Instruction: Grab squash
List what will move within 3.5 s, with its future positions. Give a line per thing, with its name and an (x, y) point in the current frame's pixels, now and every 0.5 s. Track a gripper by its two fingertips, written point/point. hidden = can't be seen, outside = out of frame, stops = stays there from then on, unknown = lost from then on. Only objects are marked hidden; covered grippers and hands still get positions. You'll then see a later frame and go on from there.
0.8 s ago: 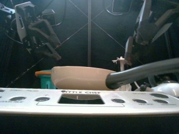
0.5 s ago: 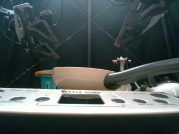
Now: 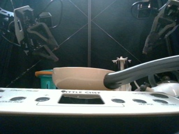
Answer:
left gripper: (58, 48)/(57, 60) (61, 54)/(59, 62) (64, 60)/(61, 64) (64, 70)/(60, 73) (64, 80)/(58, 81) (64, 82)/(59, 83) (67, 76)/(62, 77) (71, 63)/(67, 64)
right gripper: (144, 53)/(146, 54) (122, 55)/(124, 60) (101, 57)/(102, 66) (96, 62)/(99, 69) (92, 67)/(95, 73) (92, 68)/(96, 74) (94, 68)/(98, 74) (99, 68)/(102, 73)

